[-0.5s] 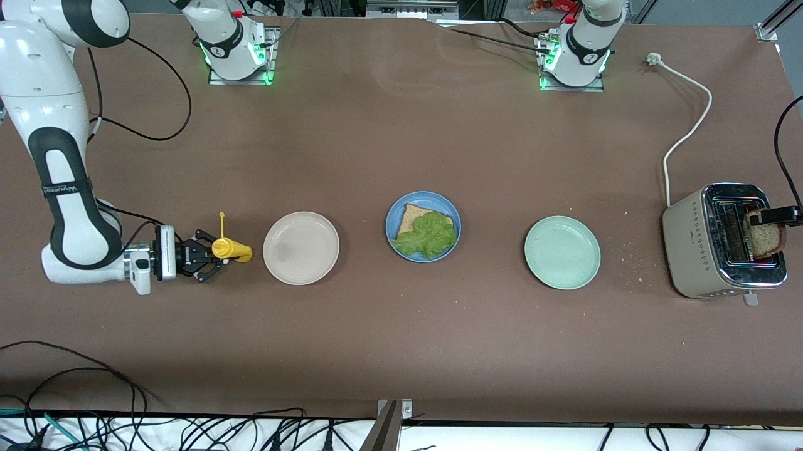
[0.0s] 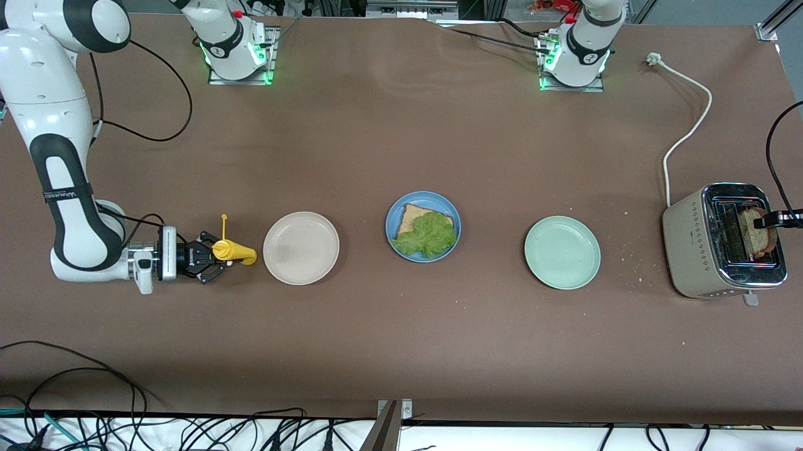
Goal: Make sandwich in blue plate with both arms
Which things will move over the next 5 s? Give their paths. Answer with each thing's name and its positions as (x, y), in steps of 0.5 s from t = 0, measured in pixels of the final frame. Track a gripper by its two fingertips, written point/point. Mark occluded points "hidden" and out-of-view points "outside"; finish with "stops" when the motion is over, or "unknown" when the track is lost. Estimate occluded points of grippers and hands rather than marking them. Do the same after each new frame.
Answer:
toasted bread slice: (755, 233) (751, 219) (740, 204) (610, 182) (496, 178) (441, 191) (410, 206) (417, 219) stops
robot's left gripper: (757, 224)/(766, 224) (773, 214)/(776, 214) (757, 187)/(761, 188) (632, 170)/(635, 171) (510, 174)/(512, 175) (432, 188)/(434, 189) (424, 200)/(426, 202) (432, 214)/(434, 215) (435, 215)/(437, 218) (445, 218)/(457, 236) (494, 210)/(517, 234)
robot's right gripper: (242, 258)/(242, 254) (227, 274)/(227, 250) (182, 280)/(186, 246) (140, 253)/(156, 216) (127, 192)/(165, 169) (104, 167)/(148, 155) (102, 154)/(149, 145) (94, 145)/(144, 139) (77, 144)/(128, 140) (73, 146)/(124, 142) (59, 154)/(109, 153)

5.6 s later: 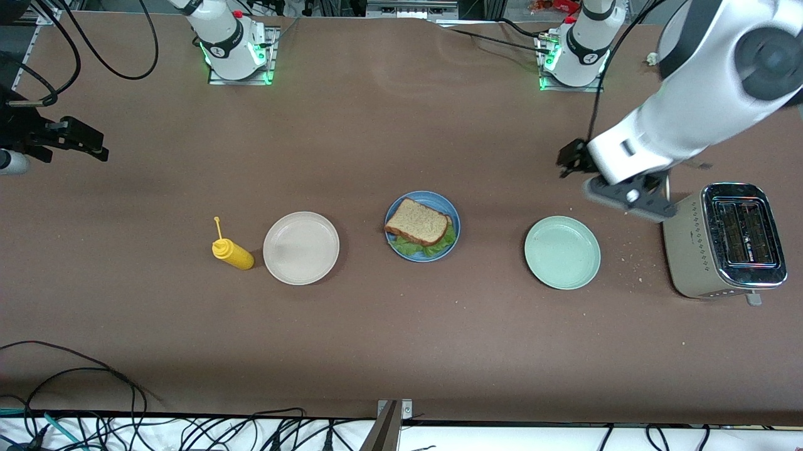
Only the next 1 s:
robot's left gripper: (561, 175)/(607, 192) (627, 146)/(677, 153) (620, 149)/(669, 156)

